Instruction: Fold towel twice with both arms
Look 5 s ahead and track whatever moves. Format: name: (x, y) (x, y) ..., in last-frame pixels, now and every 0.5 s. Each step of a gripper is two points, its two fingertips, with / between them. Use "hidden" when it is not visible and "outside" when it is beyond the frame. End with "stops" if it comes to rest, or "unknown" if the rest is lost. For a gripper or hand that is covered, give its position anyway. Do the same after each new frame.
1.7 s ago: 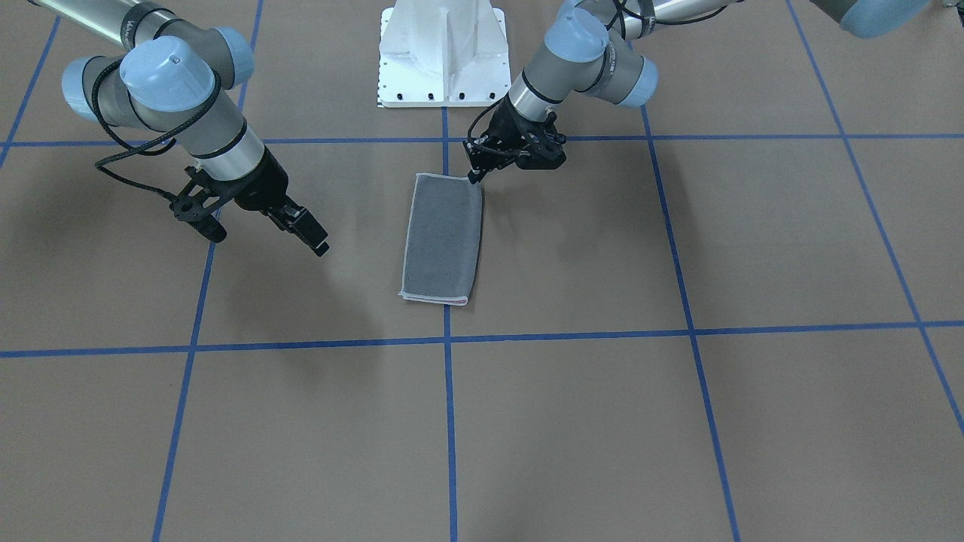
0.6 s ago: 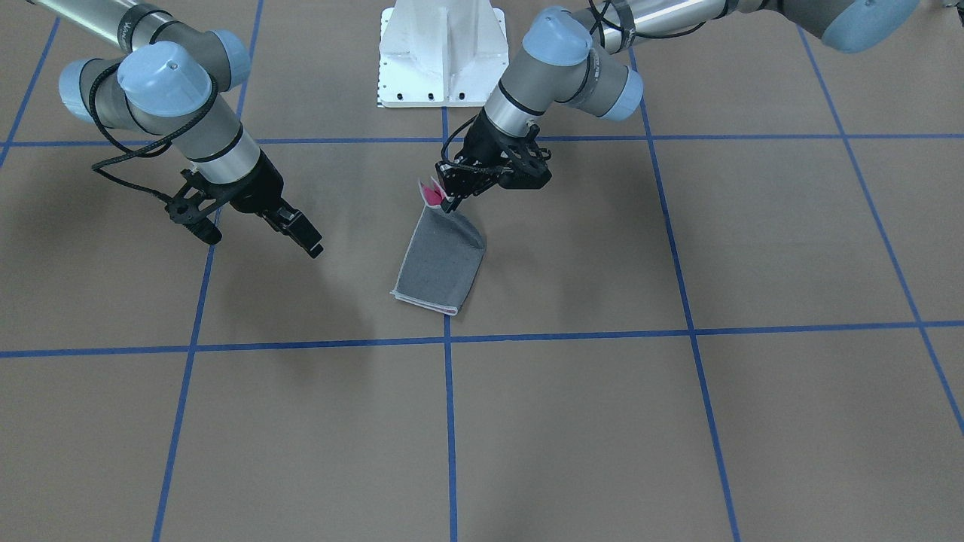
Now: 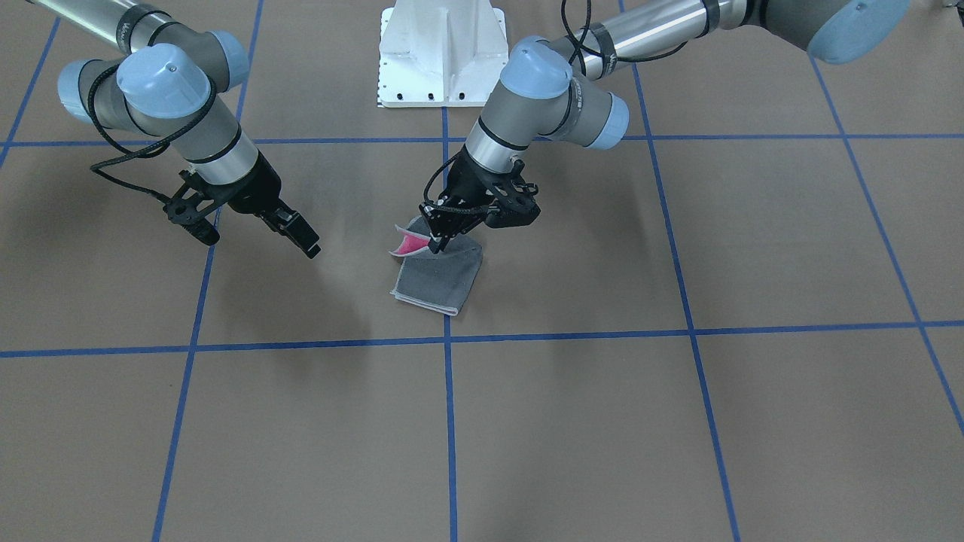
grey towel with pink inner side: (437, 271) (439, 283) (440, 290) stops
robot's left gripper: (432, 250)/(431, 250) (435, 278)/(434, 278) (436, 286)/(435, 286) (435, 295)/(435, 295) (431, 308)/(430, 308) (433, 320)/(425, 323) (447, 331)/(402, 345) (447, 330)/(401, 345) (445, 327)/(400, 343) (434, 335)/(389, 353) (432, 343)/(387, 361)
robot's right gripper: (315, 253)/(281, 228) (315, 253)/(281, 228) (316, 253)/(282, 228) (316, 253)/(283, 228) (318, 252)/(284, 228) (320, 251)/(287, 227) (322, 250)/(288, 226) (315, 248)/(281, 224) (286, 239)/(251, 217) (281, 239)/(245, 217) (278, 239)/(243, 217)

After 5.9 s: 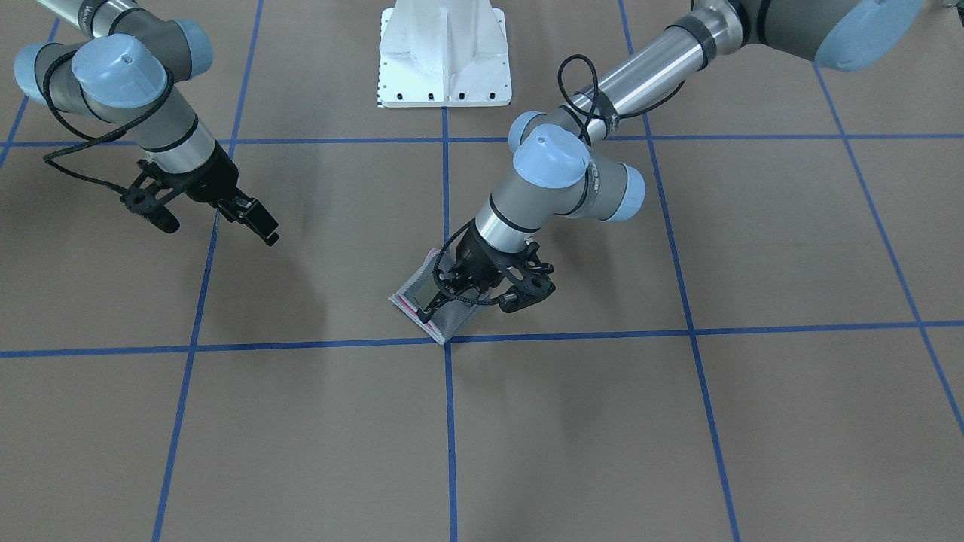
robot's left gripper: (462, 306)/(420, 320) (467, 302)/(427, 316) (463, 302)/(422, 315) (457, 290)/(417, 305) (457, 285)/(417, 300) (458, 282)/(417, 296) (543, 254)/(508, 266) (741, 241)/(702, 241) (913, 232)/(855, 226) outside/(905, 186) outside/(913, 170)
robot's right gripper: (274, 241)/(238, 219) (275, 239)/(239, 218) (275, 237)/(240, 215) (273, 237)/(237, 215) (265, 236)/(229, 214) (260, 238)/(224, 215) (223, 243)/(187, 221) (118, 250)/(74, 233) (7, 246)/outside outside outside

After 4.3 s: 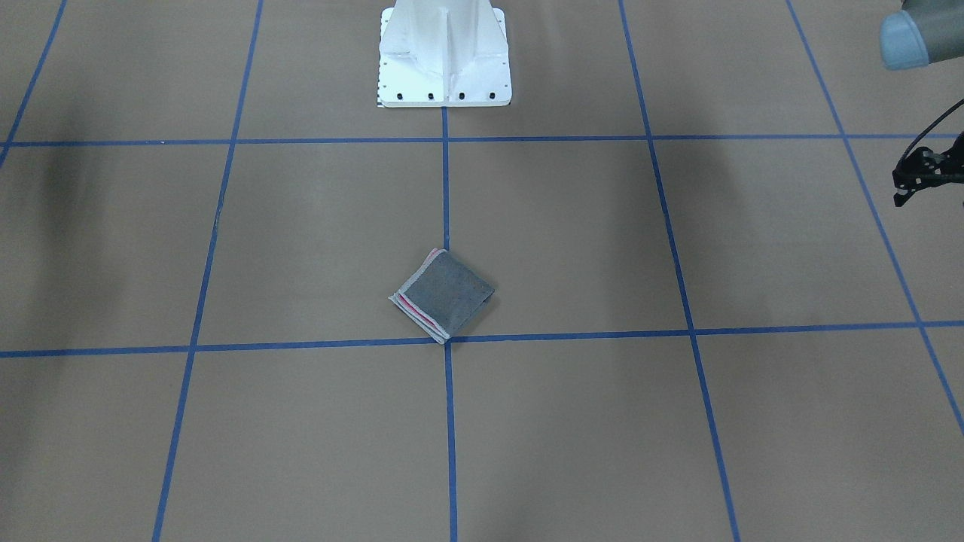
robot's left gripper: (959, 213)/(896, 206) (962, 181)/(909, 172) outside/(916, 168) outside/(937, 171) outside/(960, 170) outside stops

